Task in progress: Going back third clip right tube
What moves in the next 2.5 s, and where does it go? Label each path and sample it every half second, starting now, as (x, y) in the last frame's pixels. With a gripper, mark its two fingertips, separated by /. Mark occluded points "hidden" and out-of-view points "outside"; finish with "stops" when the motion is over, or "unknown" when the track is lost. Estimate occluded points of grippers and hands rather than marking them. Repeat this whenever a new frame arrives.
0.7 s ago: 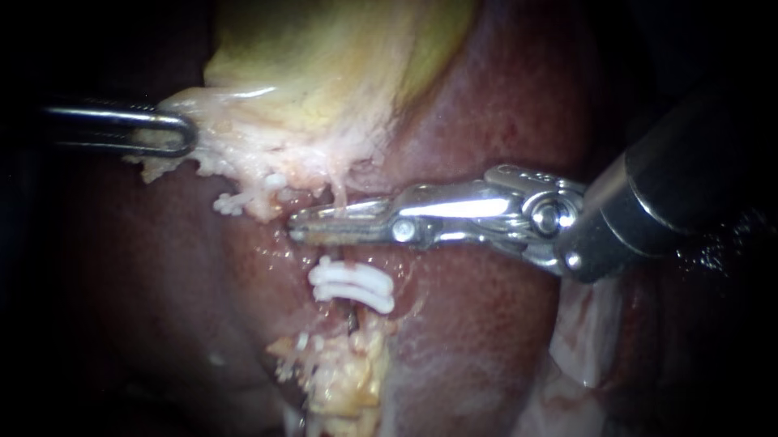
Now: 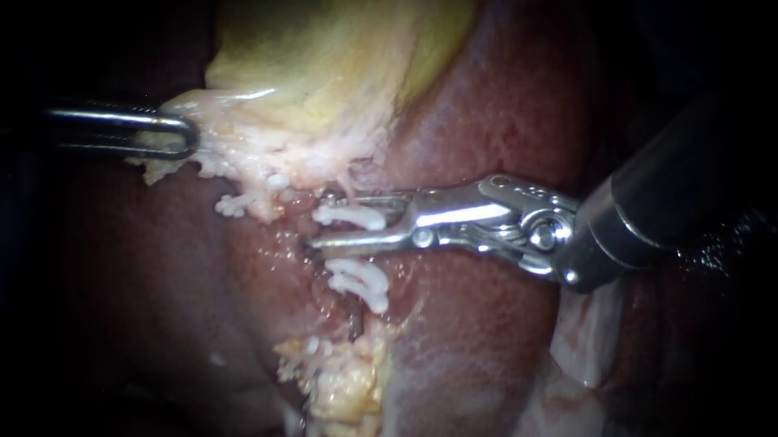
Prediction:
white surgical clip: (350, 216) (345, 216) (343, 218) (341, 219) (345, 219) (369, 218)
yellow-green gallbladder: (319, 89) (319, 89) (319, 89) (319, 89) (323, 89) (342, 91)
left gripper: (198, 135)/(194, 141) (197, 135)/(193, 141) (196, 135)/(193, 141) (196, 135)/(192, 141) (202, 137)/(199, 143) (237, 152)/(232, 158)
right gripper: (320, 198)/(308, 245) (336, 202)/(333, 248) (378, 198)/(376, 257) (421, 194)/(419, 266) (457, 196)/(460, 275) (470, 198)/(475, 279)

